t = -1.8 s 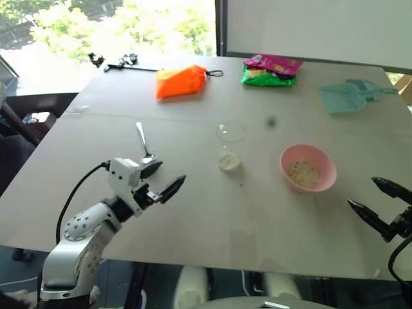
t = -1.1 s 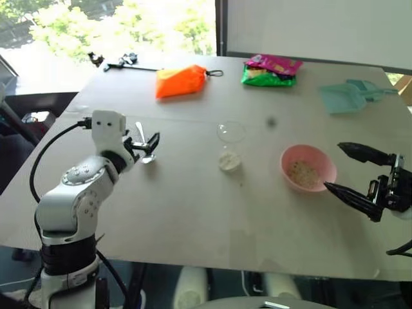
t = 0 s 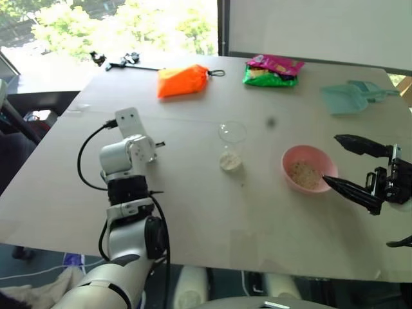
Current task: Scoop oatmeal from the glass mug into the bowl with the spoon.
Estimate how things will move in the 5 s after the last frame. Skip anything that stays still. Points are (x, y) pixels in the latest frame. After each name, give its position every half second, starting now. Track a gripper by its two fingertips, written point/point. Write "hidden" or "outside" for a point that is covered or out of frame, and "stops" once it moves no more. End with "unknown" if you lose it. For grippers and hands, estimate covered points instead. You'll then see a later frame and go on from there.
metal spoon: hidden hidden (223, 57) (228, 65) (230, 68) (253, 62) (289, 57) (299, 59) (292, 63) (257, 77) (237, 99)
glass mug with oatmeal: (229, 147) (229, 147) (229, 147) (229, 147) (229, 147) (229, 147) (229, 147) (227, 144) (229, 134) (223, 115) (220, 115)
left gripper: (139, 149)/(151, 149) (170, 115)/(177, 117) (208, 71)/(213, 75) (220, 68)/(225, 73) (222, 73)/(227, 78) (209, 97)/(218, 105) (196, 127)/(210, 139) (211, 123)/(218, 129) (218, 116)/(220, 120) (205, 97)/(208, 100) (201, 96)/(204, 99)
right gripper: (334, 137)/(322, 176) (296, 101)/(289, 127) (250, 56)/(248, 65) (236, 44)/(234, 49) (236, 48)/(234, 52) (267, 41)/(265, 45) (313, 32)/(312, 37) (324, 35)/(323, 39) (315, 37)/(314, 42) (274, 51)/(273, 55) (243, 79)/(241, 83)

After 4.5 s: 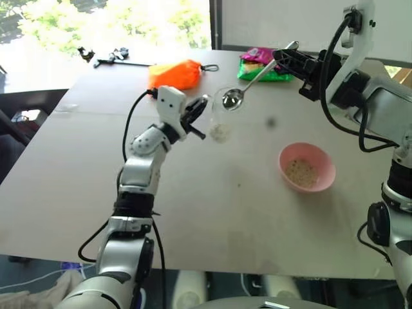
metal spoon: (257, 77) (237, 99) (223, 113) (224, 110) (225, 110) (229, 107) (236, 102) (247, 98) (263, 99) (280, 100) (304, 101)
glass mug with oatmeal: (223, 115) (220, 115) (219, 115) (218, 115) (217, 116) (215, 119) (213, 124) (215, 126) (225, 127) (238, 126) (250, 125)
left gripper: (205, 97)/(208, 100) (201, 96)/(204, 99) (200, 96)/(203, 99) (200, 96)/(203, 99) (200, 96)/(203, 99) (198, 98)/(201, 101) (197, 103)/(200, 106) (197, 106)/(200, 109) (207, 106)/(210, 110) (222, 105)/(225, 108) (237, 103)/(240, 106)
right gripper: (274, 51)/(273, 55) (243, 79)/(241, 83) (226, 93)/(224, 97) (228, 89)/(226, 94) (231, 89)/(229, 93) (241, 83)/(239, 86) (254, 75)/(252, 79) (267, 71)/(266, 75) (286, 74)/(284, 78) (305, 78)/(303, 82) (332, 83)/(331, 88)

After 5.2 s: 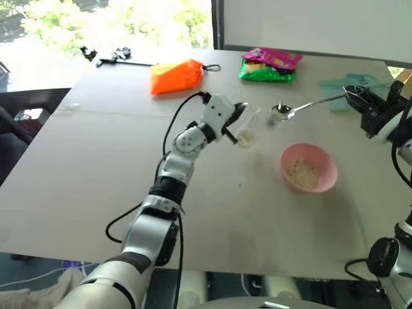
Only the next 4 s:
metal spoon: (315, 102) (337, 111) (339, 151) (343, 121) (301, 87) (247, 102) (216, 115) (208, 120) (199, 125)
glass mug with oatmeal: (256, 125) (270, 127) (264, 124) (256, 117) (247, 114) (230, 113) (211, 120) (203, 124) (195, 129)
left gripper: (243, 102)/(247, 106) (259, 103)/(262, 106) (249, 100)/(252, 104) (239, 95)/(243, 98) (228, 93)/(231, 97) (208, 98)/(211, 101) (185, 112)/(192, 115) (169, 122)/(185, 126) (154, 131)/(178, 137)
right gripper: (345, 86)/(344, 91) (370, 95)/(368, 100) (362, 133)/(360, 136) (361, 101)/(359, 105) (323, 64)/(322, 68) (283, 79)/(275, 92) (290, 103)/(271, 130) (304, 126)/(285, 157) (318, 149)/(299, 184)

